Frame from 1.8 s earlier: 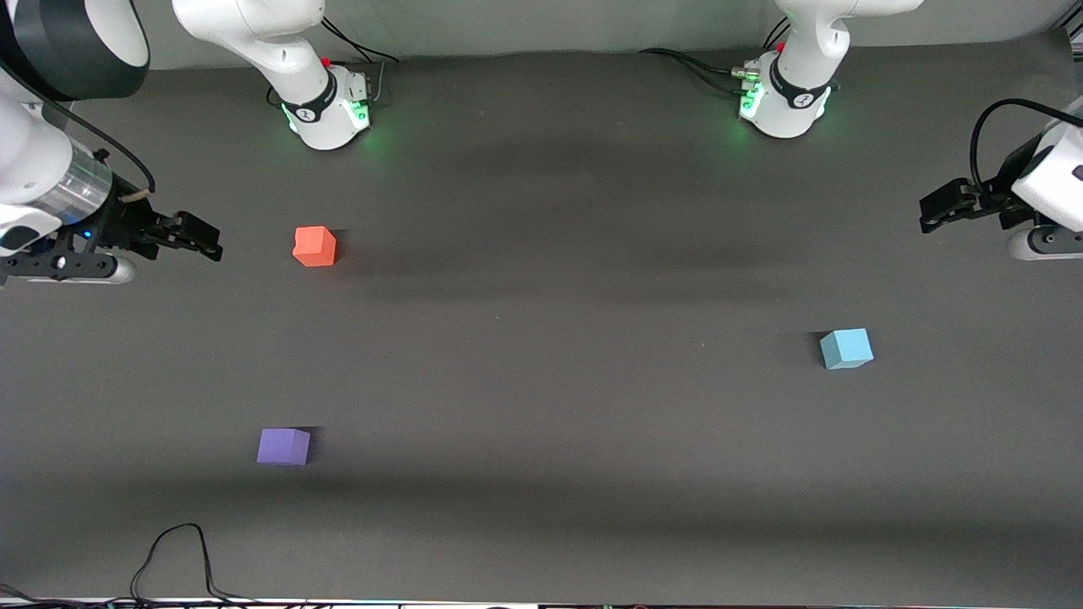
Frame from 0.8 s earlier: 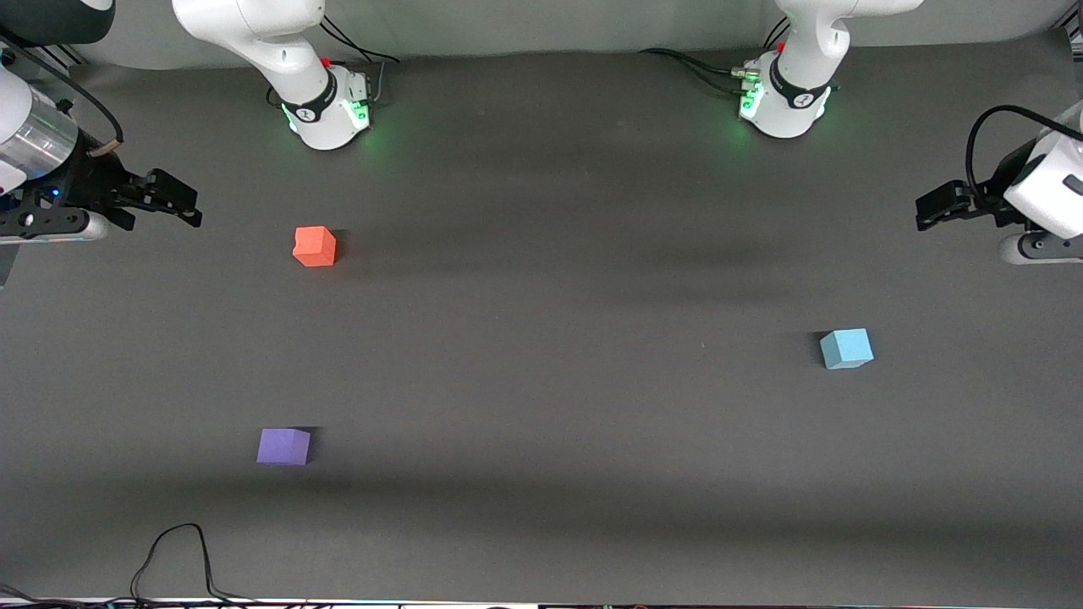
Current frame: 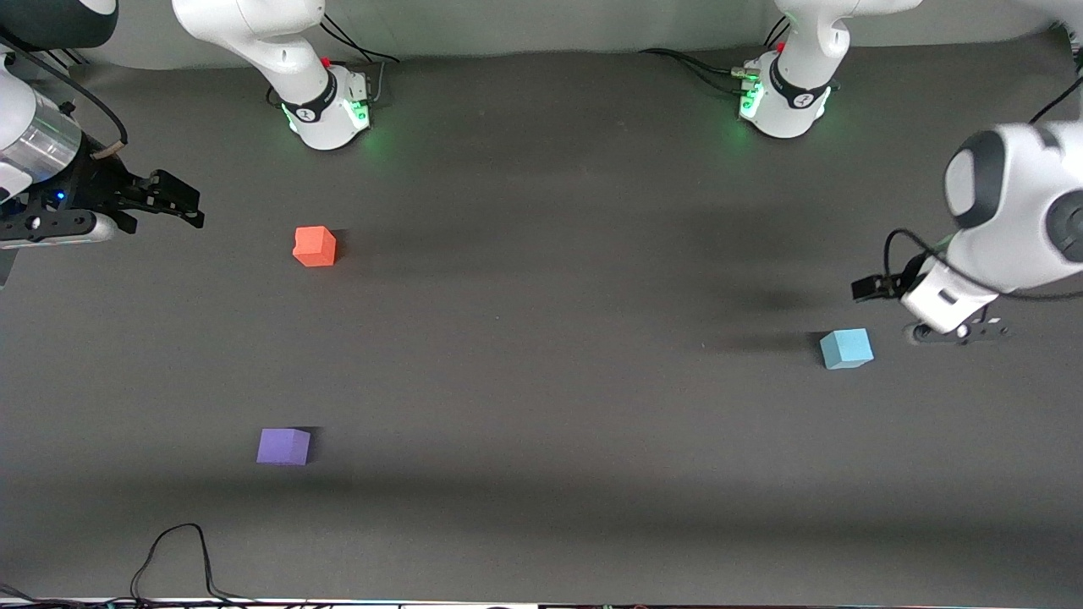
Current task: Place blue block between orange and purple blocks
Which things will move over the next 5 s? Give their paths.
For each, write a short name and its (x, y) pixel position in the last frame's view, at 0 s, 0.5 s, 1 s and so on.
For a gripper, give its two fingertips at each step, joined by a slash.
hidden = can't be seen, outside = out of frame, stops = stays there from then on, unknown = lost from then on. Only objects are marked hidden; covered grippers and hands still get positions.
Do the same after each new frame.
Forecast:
light blue block: (846, 348) (846, 348) (848, 348) (850, 348) (855, 348) (889, 313) (880, 259) (765, 239) (650, 220) (593, 260) (543, 294)
robot's left gripper: (859, 299)/(914, 296) (842, 335)/(892, 333) (832, 341)/(880, 339) (830, 347)/(876, 345) (839, 350)/(866, 348) (873, 325)/(904, 322) (935, 229)/(973, 225) (846, 196)/(886, 193) (632, 218)/(668, 208) (535, 260)/(565, 254) (525, 294)/(551, 289)

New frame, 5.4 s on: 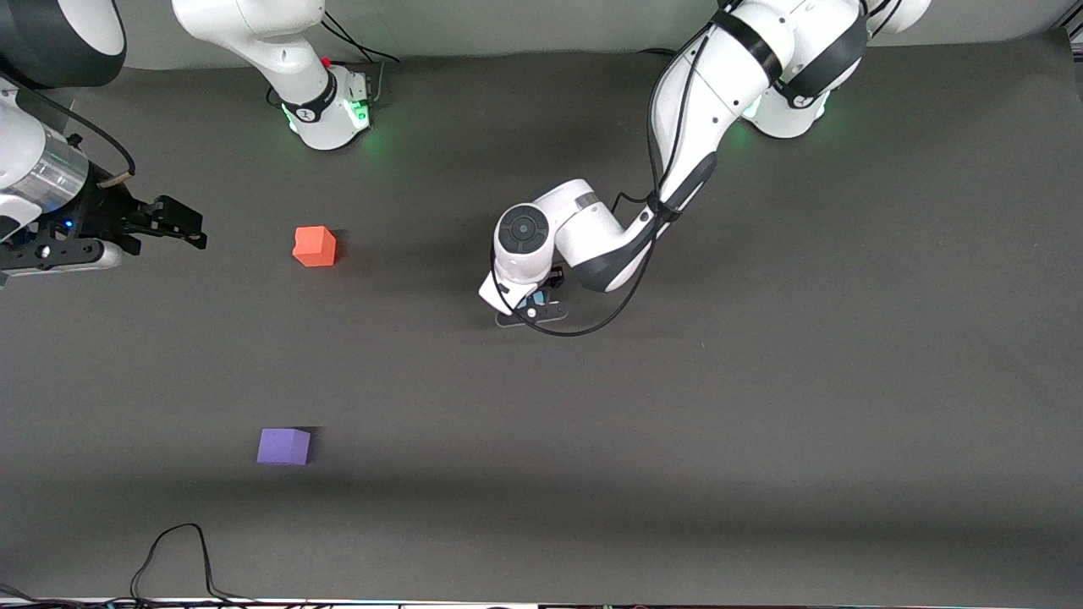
light blue block: (530, 294) (530, 294) (530, 294) (530, 294) (530, 294) (530, 294) (530, 294) hidden (526, 298) (452, 322) (349, 335)
robot's left gripper: (511, 293)/(538, 289) (520, 293)/(565, 285) (591, 298)/(646, 291) (726, 289)/(791, 283) (876, 256)/(951, 252) (909, 230)/(981, 226) (922, 233)/(996, 227) (937, 246)/(1013, 240) (938, 248)/(1014, 241) (929, 245)/(1002, 239) (929, 240)/(1001, 235)
robot's right gripper: (142, 249)/(203, 244) (153, 251)/(212, 245) (272, 257)/(327, 239) (391, 276)/(441, 257) (483, 297)/(529, 283) (509, 292)/(552, 278) (504, 300)/(545, 286) (513, 299)/(552, 285) (514, 301)/(539, 293) (441, 323)/(469, 321) (316, 333)/(345, 333)

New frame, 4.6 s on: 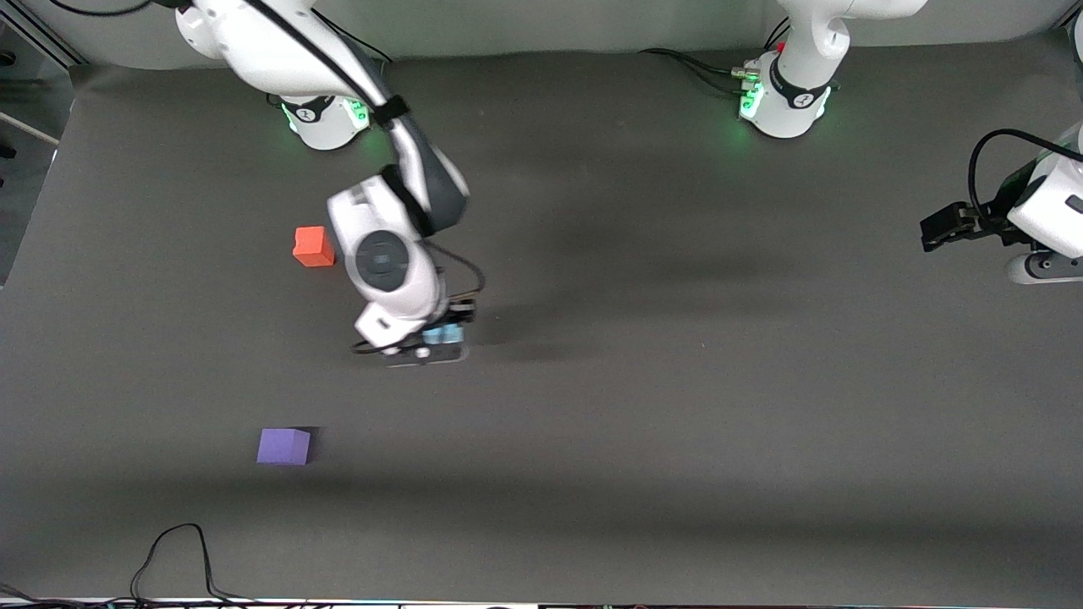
light blue block: (440, 326) (333, 337) (298, 339) stops
robot's right gripper: (423, 325)/(452, 323) (304, 335)/(333, 335) (279, 336)/(306, 335) (287, 339)/(312, 337) (286, 339)/(314, 337) (279, 343)/(321, 341) (250, 338)/(291, 336) (169, 315)/(216, 314) (101, 281)/(155, 281) (99, 251)/(157, 249) (115, 243)/(174, 240)

